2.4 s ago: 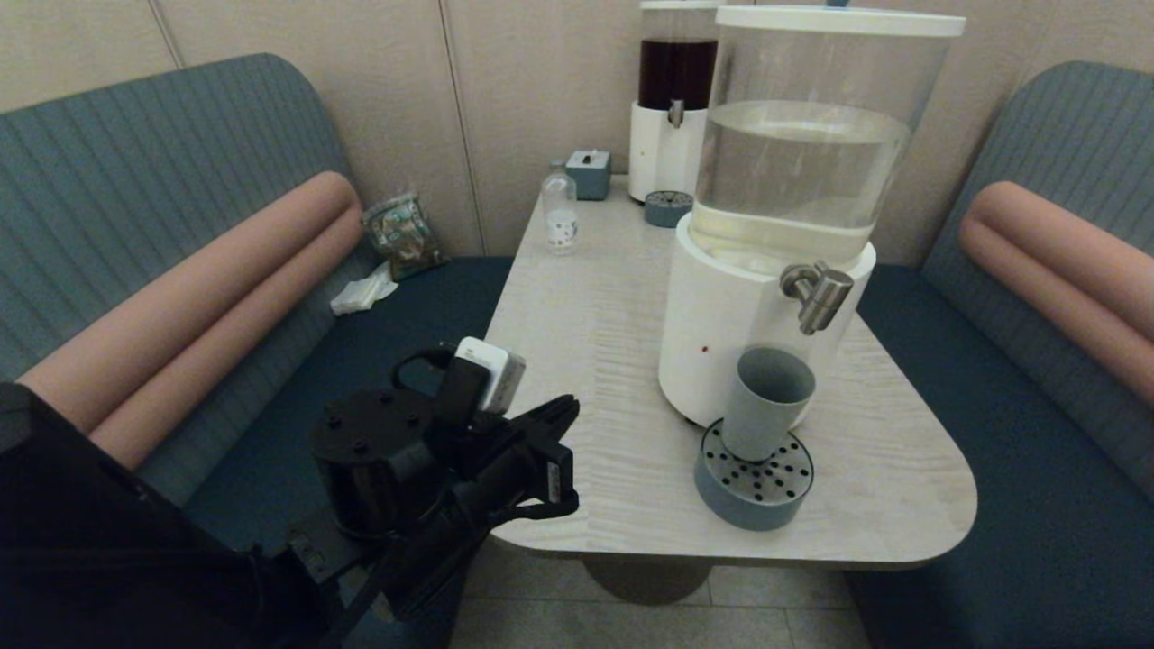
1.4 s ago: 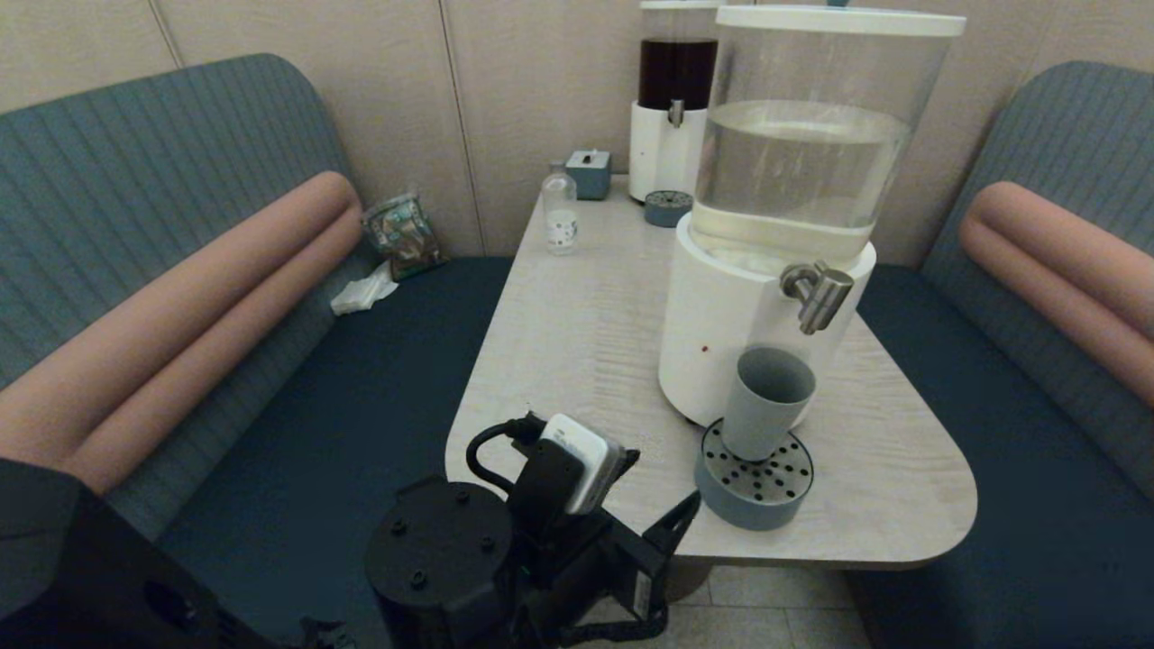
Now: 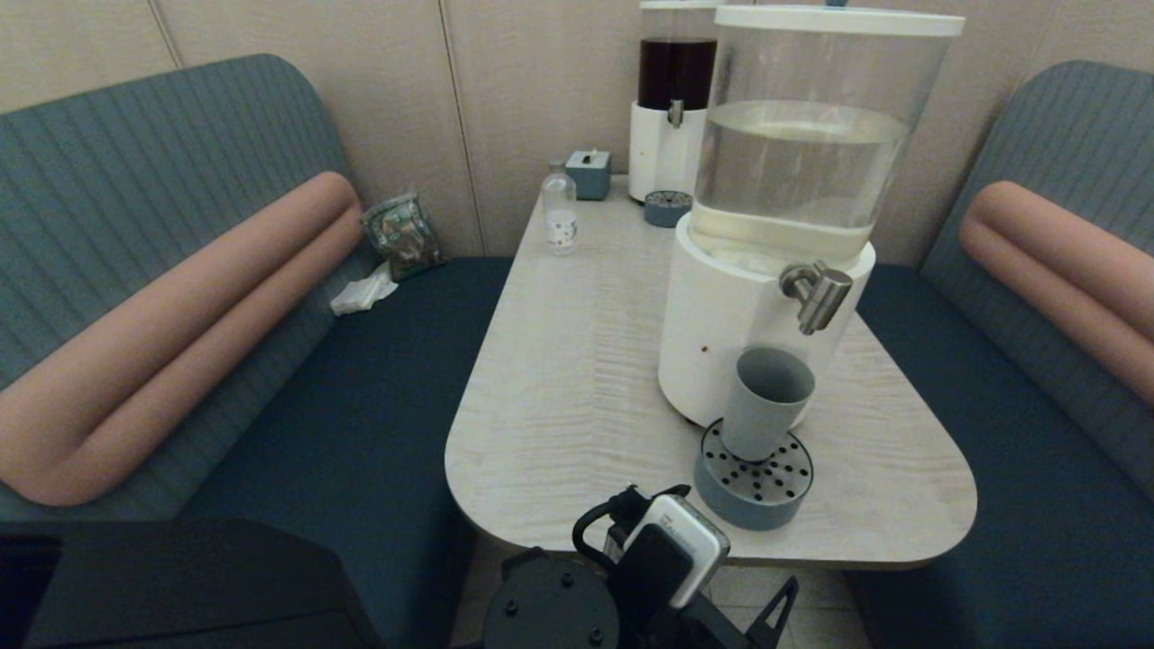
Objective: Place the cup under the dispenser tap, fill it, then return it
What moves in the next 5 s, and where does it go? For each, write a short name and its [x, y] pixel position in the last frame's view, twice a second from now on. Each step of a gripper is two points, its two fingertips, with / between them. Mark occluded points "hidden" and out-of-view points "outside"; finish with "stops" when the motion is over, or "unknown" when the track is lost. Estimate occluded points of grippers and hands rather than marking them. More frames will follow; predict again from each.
robot's left gripper: [689, 489]/[793, 579] [711, 484]/[821, 575] [727, 461]/[839, 545] [719, 438]/[823, 510] [721, 414]/[824, 480] [724, 398]/[825, 459] [720, 387]/[818, 443] [719, 377]/[813, 431] [718, 367]/[808, 418] [715, 363]/[803, 412] [712, 357]/[800, 405]

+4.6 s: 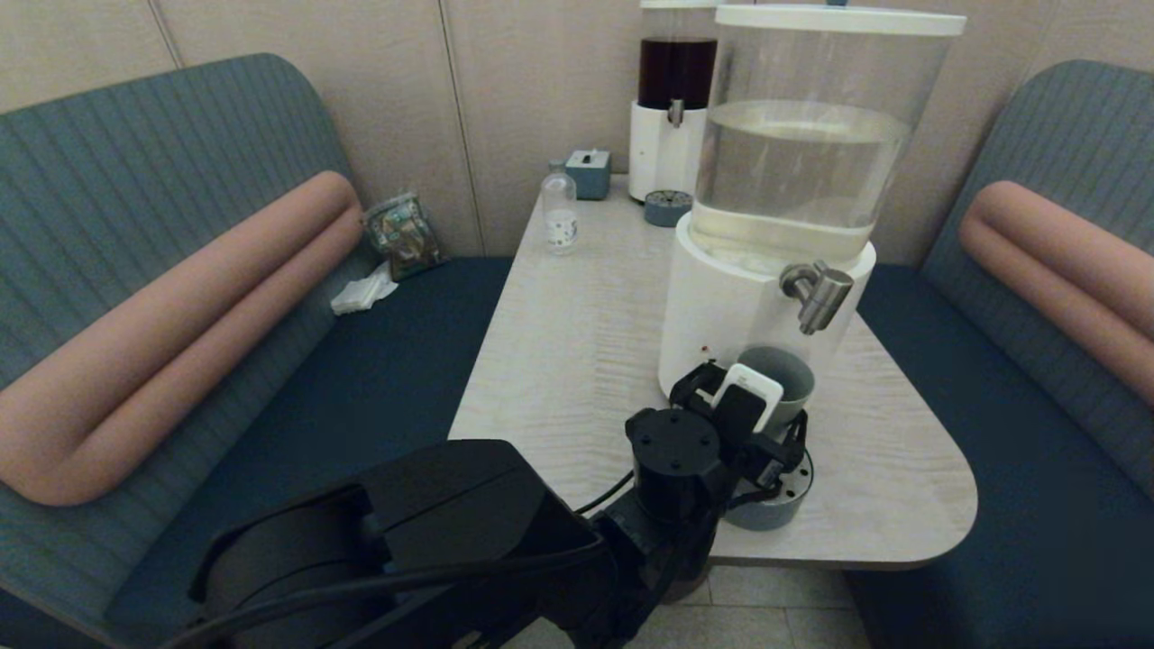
grey cup: [766, 404] [762, 402] [759, 400] [759, 401] [759, 402] [759, 402] [759, 403] [757, 402] [753, 398] [745, 391] [728, 384]
robot's left gripper: [714, 361]/[802, 410] [711, 358]/[800, 405] [706, 358]/[796, 404] [705, 356]/[795, 403] [706, 358]/[797, 406] [707, 346]/[801, 395] [712, 364]/[803, 414] [726, 376]/[786, 409] [729, 378]/[783, 408] [721, 369]/[777, 398] [700, 365]/[758, 393]

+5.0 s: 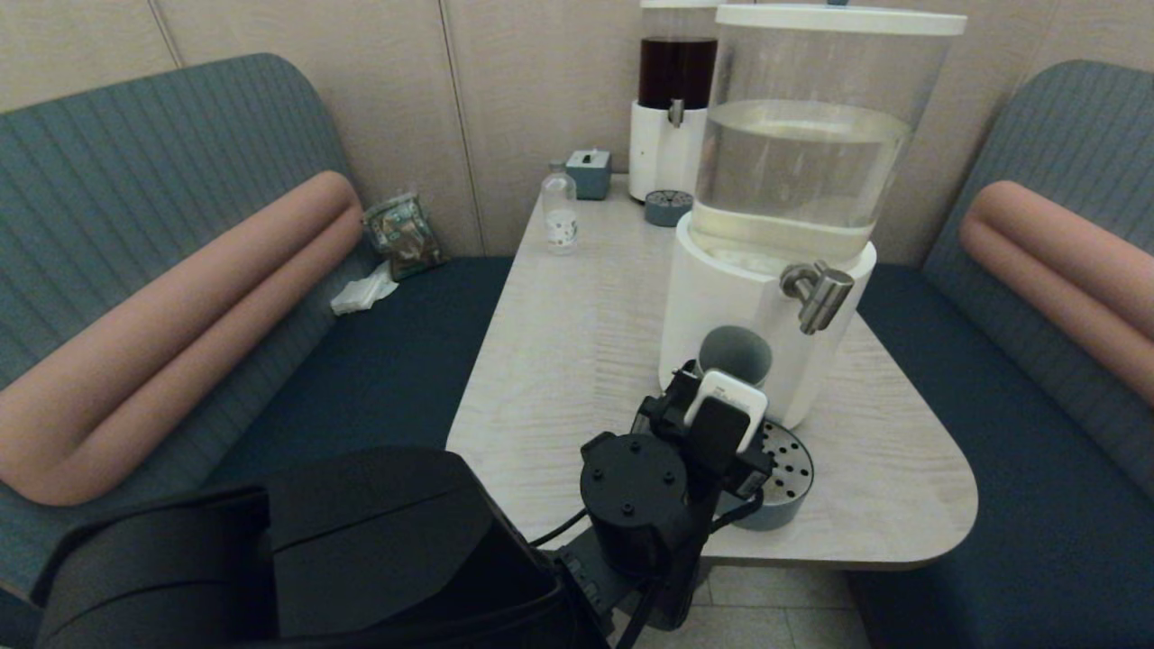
grey cup: [728, 384] [700, 387] [643, 367] [586, 346] [567, 345] [568, 358] stops
robot's left gripper: [700, 365]/[758, 393] [669, 368]/[727, 397] [622, 355]/[677, 379] [557, 334]/[608, 350] [545, 335]/[592, 347] stops

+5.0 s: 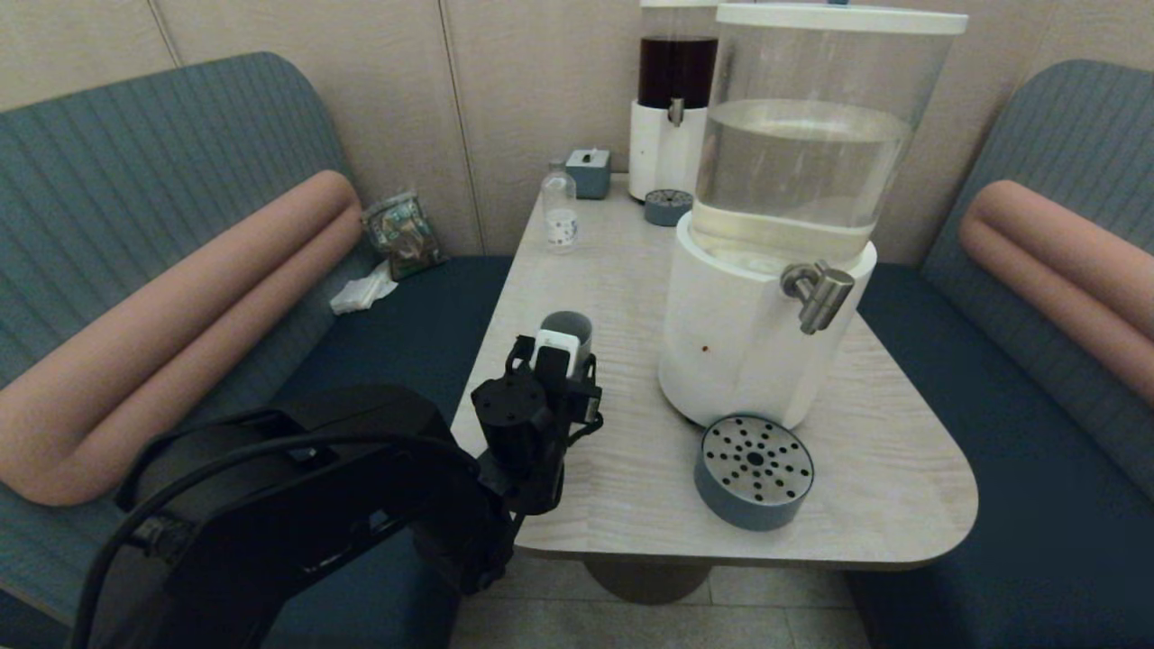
robot's left gripper: [544, 343]/[590, 354] [535, 344]/[600, 359] [528, 333]/[602, 349] [523, 308]/[603, 324] [510, 267]/[599, 284] [478, 207]/[581, 224] [404, 114]/[533, 133] [291, 30]/[456, 67] [177, 54]/[319, 97] [77, 66]/[82, 67] outside

